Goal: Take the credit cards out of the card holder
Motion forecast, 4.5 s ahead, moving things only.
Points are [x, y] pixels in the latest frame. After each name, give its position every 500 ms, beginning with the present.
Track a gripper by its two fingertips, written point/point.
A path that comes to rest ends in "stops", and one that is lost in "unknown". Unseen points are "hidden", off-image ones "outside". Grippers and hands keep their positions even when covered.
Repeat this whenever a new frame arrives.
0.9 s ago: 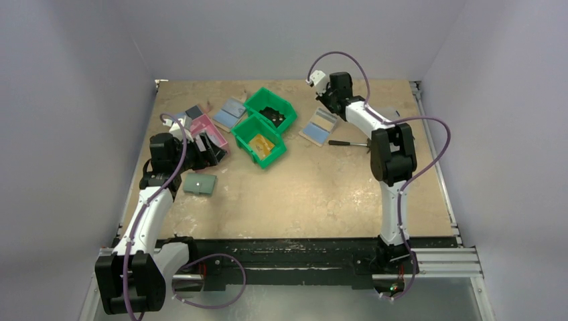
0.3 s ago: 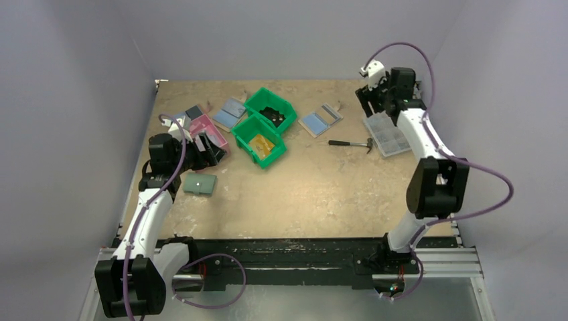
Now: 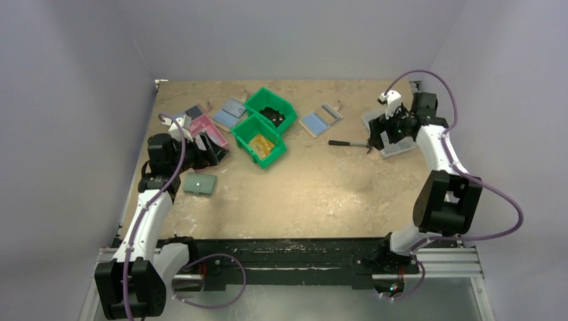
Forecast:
robot's right gripper: [368, 142]/[387, 130] [379, 125]/[405, 117] [378, 121]/[404, 117] [376, 122]/[401, 117] [374, 124]/[399, 121] [373, 126]/[397, 123] stops

